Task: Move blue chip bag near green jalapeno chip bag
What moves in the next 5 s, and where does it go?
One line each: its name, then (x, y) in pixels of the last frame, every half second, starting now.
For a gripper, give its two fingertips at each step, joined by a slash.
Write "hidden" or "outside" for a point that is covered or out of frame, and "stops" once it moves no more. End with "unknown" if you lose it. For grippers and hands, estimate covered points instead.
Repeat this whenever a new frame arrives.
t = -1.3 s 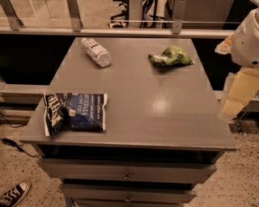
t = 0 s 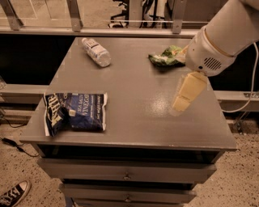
blue chip bag: (75, 113) (75, 113) (75, 113) (75, 113) (75, 113) (75, 113) (75, 113) (79, 108) (87, 96) (100, 83) (118, 77)
robot gripper: (174, 113)/(176, 57) (168, 114)/(171, 58) (149, 116)/(153, 61) (110, 120)/(119, 64) (84, 127)/(95, 71) (68, 133)/(80, 80) (61, 133)/(73, 89) (67, 120)/(76, 92) (77, 104)/(84, 82) (92, 89)/(98, 69) (110, 81)/(116, 62)

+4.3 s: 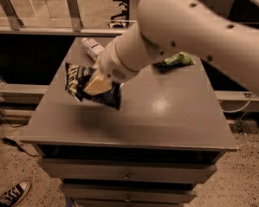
blue chip bag: (94, 85) (112, 79) (130, 72) (154, 67) (170, 64) (179, 65) (183, 66) stops
green jalapeno chip bag: (172, 57) (172, 57) (172, 57) hidden (172, 57) (174, 55) (176, 55) stops
robot gripper: (86, 91)/(91, 71) (104, 84)/(110, 64) (122, 76)/(128, 57) (147, 72)/(153, 54) (164, 69)/(171, 53) (173, 69)/(179, 53) (177, 70)/(183, 55) (175, 73)/(181, 55) (171, 81)/(183, 51) (169, 87)/(188, 45) (176, 82)/(199, 40)

